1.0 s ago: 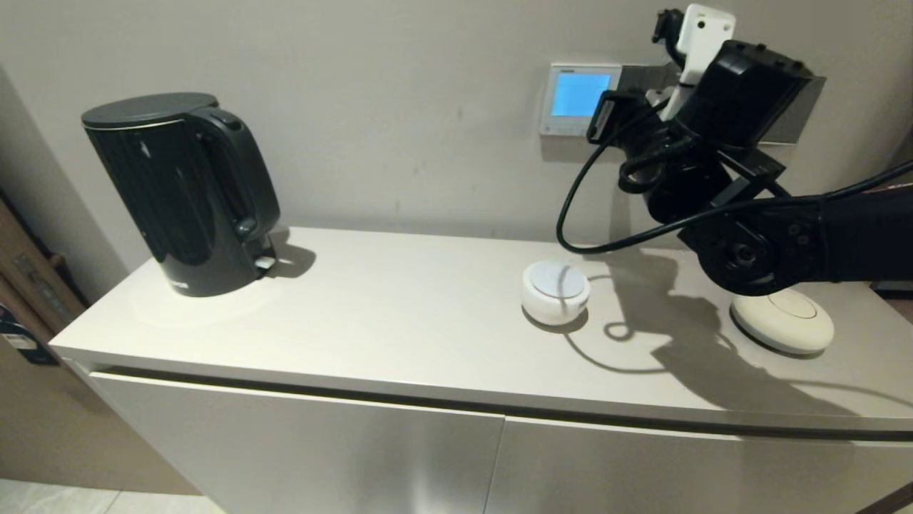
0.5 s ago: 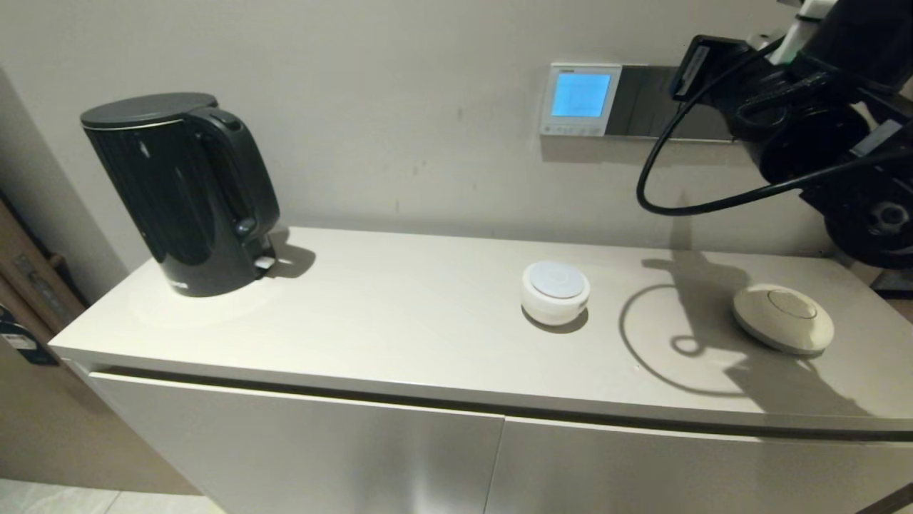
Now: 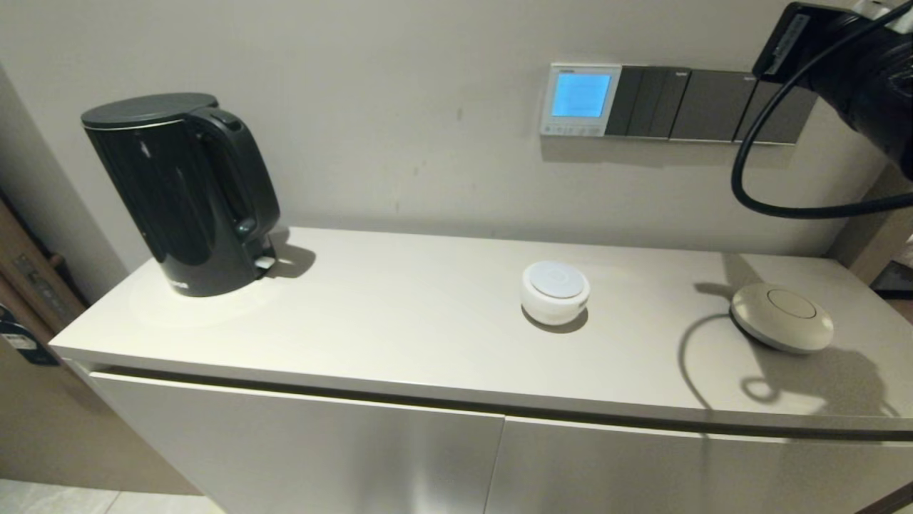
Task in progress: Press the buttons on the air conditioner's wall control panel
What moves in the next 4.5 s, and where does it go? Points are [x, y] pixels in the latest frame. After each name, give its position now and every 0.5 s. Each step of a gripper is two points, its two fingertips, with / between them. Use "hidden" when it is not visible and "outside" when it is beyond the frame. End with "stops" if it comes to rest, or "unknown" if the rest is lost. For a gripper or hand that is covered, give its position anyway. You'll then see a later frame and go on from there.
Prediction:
robot's right gripper: [798, 13]/[802, 14] [881, 86]/[885, 87] outside [778, 157]/[778, 157] outside outside outside stops

